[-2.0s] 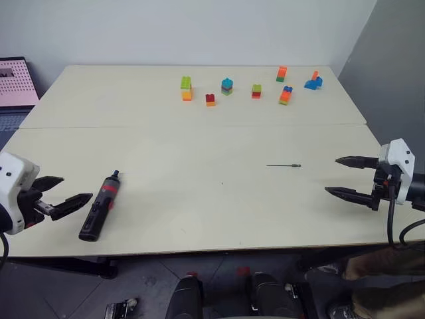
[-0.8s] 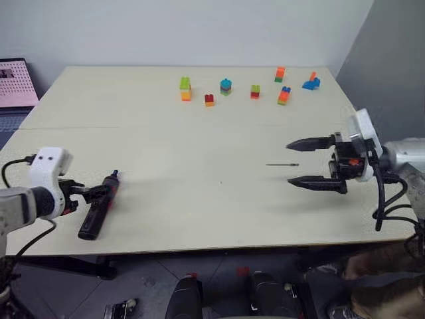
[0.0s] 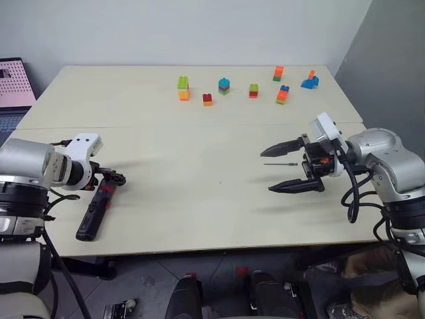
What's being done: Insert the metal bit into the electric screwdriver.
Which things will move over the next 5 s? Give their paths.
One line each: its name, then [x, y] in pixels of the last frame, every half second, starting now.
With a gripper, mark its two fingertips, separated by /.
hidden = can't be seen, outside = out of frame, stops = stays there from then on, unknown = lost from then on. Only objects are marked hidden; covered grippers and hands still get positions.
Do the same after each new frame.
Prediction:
black electric screwdriver: [100, 206] [100, 206] [112, 198] [142, 177] [235, 146] [234, 157] [227, 162] stops
thin metal bit: [284, 165] [284, 165] [285, 165] [289, 166] [282, 164] [282, 164] [278, 164] [276, 164] [276, 164] [277, 173] [273, 132]
left gripper: [102, 172]/[126, 180] [105, 176]/[128, 182] [116, 170]/[135, 175] [147, 150]/[164, 157] [242, 120]/[254, 128] [236, 133]/[249, 140] [226, 139]/[240, 148] [224, 143]/[237, 153] [221, 146]/[234, 155] [223, 145]/[236, 154] [225, 142]/[238, 151]
right gripper: [260, 155]/[268, 189] [258, 156]/[267, 191] [259, 158]/[268, 194] [264, 159]/[272, 196] [298, 136]/[290, 169] [294, 139]/[285, 171] [292, 142]/[287, 171] [279, 154]/[280, 177] [278, 158]/[278, 175] [280, 171]/[280, 174] [274, 131]/[274, 134]

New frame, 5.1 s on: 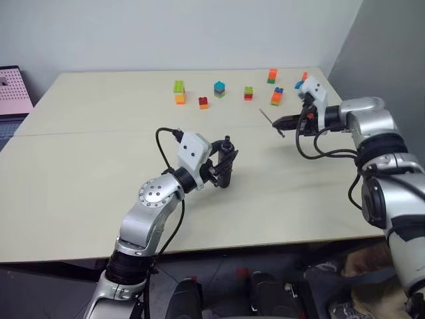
black electric screwdriver: [225, 163] [229, 163] [236, 165] [243, 175] stops
thin metal bit: [272, 124] [270, 81] [270, 77] [254, 96] [251, 110] [250, 120] [246, 129] [245, 131] [241, 134] [242, 132] [243, 130]
left gripper: [225, 142]/[238, 150] [229, 141]/[242, 150] [237, 142]/[250, 152] [247, 153]/[257, 165] [247, 155]/[257, 169] stops
right gripper: [272, 123]/[273, 126] [269, 86]/[269, 90] [268, 84]/[268, 87] [252, 102]/[252, 105] [250, 115]/[249, 118] [249, 124]/[249, 128] [246, 133]/[245, 136] [245, 133]/[244, 137] [242, 136]/[242, 140] [242, 135]/[242, 139] [243, 133]/[243, 137]

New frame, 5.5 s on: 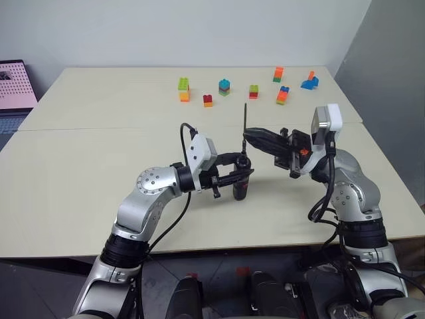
thin metal bit: [244, 128] [245, 131] [245, 134] [249, 140] [246, 140] [240, 142] [241, 140] [245, 136] [246, 134] [244, 134] [249, 130]
right gripper: [244, 132]/[244, 135] [244, 135]/[243, 138] [244, 137]/[244, 140] [246, 143]/[246, 146] [244, 143]/[244, 146] [239, 146]/[240, 149] [241, 146]/[242, 149] [244, 143]/[245, 146] [244, 143]/[244, 146] [243, 142]/[246, 153] [260, 133]/[262, 157]

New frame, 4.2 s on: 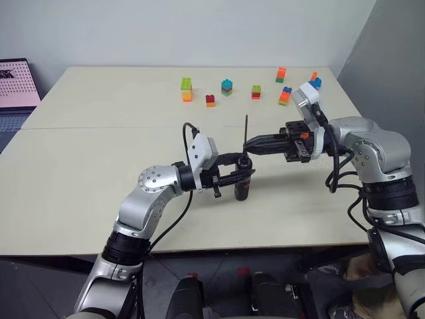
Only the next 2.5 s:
black electric screwdriver: [243, 177] [242, 176] [246, 172] [225, 150] [223, 151] [226, 159]
thin metal bit: [246, 136] [243, 133] [255, 127] [260, 136] [266, 154] [272, 173]
left gripper: [246, 156]/[256, 170] [245, 155]/[255, 169] [251, 150]/[260, 164] [236, 143]/[238, 154] [228, 139]/[227, 155] [224, 135]/[219, 159]
right gripper: [244, 145]/[244, 148] [243, 140]/[247, 157] [277, 127]/[275, 156] [314, 130]/[308, 166] [323, 139]/[316, 176] [326, 150]/[319, 185]

